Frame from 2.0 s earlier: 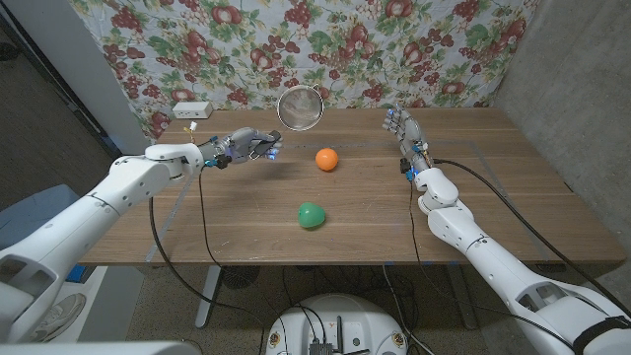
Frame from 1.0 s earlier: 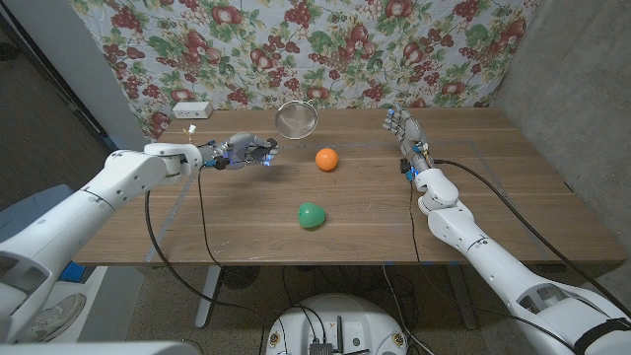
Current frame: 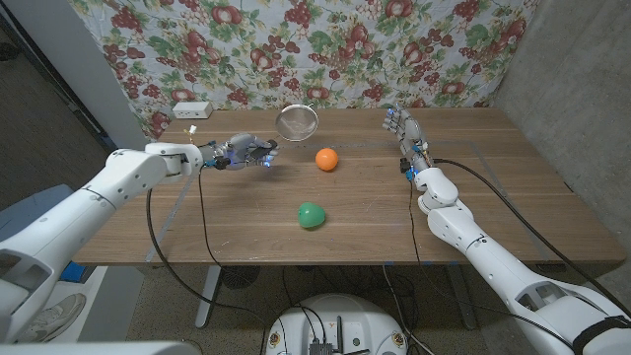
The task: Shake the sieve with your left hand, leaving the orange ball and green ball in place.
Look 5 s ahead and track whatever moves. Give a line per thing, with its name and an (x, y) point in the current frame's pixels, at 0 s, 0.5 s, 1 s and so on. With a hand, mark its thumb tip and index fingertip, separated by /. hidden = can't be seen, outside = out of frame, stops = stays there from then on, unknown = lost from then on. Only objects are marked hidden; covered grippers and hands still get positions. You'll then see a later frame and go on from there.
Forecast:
metal sieve with black handle: (286, 131) (288, 124) (291, 120) (291, 119) (286, 123) (284, 129) (283, 131) (289, 122) (296, 113) (299, 113) (293, 122)
left robot hand: (271, 145)/(278, 147) (273, 140)/(279, 142) (274, 137)/(281, 138) (274, 137)/(281, 138) (271, 140)/(277, 142) (269, 143)/(275, 145) (268, 145)/(275, 146) (272, 138)/(279, 140) (277, 131)/(284, 132) (279, 130)/(287, 131) (275, 137)/(282, 138)

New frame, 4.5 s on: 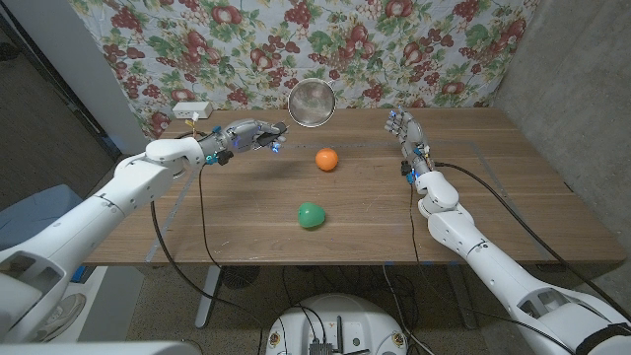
metal sieve with black handle: (299, 113) (293, 122) (287, 131) (286, 134) (289, 126) (294, 116) (298, 113) (293, 119) (287, 129) (284, 137) (285, 137)
left robot hand: (279, 130)/(287, 131) (275, 137)/(282, 138) (271, 143)/(278, 145) (270, 146)/(277, 148) (272, 140)/(279, 142) (274, 134)/(281, 135) (277, 132)/(284, 133) (274, 134)/(281, 136) (271, 140)/(277, 143) (269, 146)/(275, 149) (271, 146)/(277, 149)

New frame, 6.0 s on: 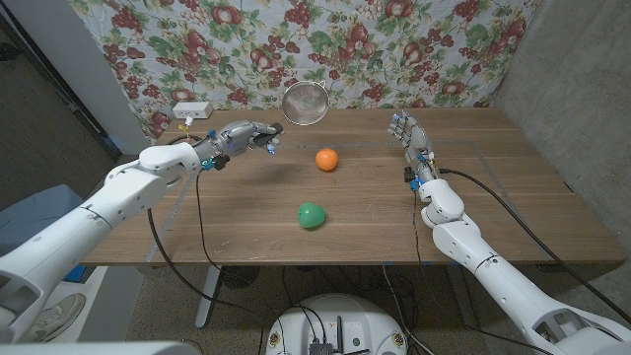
metal sieve with black handle: (294, 113) (296, 105) (298, 104) (296, 106) (294, 109) (291, 117) (287, 125) (283, 137) (281, 144) (282, 150) (281, 154)
left robot hand: (275, 130)/(282, 132) (277, 125)/(285, 126) (278, 123)/(286, 124) (277, 125)/(285, 126) (276, 128)/(284, 128) (274, 134)/(281, 135) (273, 141)/(279, 142) (270, 149)/(277, 150) (270, 153)/(276, 155) (271, 157)/(277, 159) (271, 160)/(278, 162)

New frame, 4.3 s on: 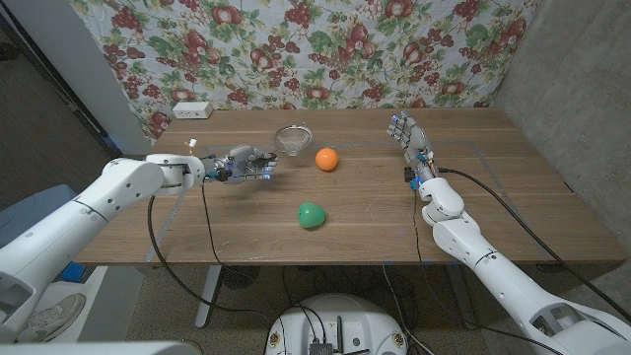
metal sieve with black handle: (282, 148) (282, 152) (280, 158) (279, 158) (279, 158) (277, 159) stops
left robot hand: (271, 156)/(277, 158) (271, 159)/(278, 161) (270, 162)/(277, 164) (269, 162)/(276, 164) (267, 158)/(274, 165) (268, 148)/(271, 163) (267, 138)/(264, 156) (266, 128)/(258, 150) (261, 116)/(257, 138) (257, 106)/(260, 125) (256, 102)/(263, 118)

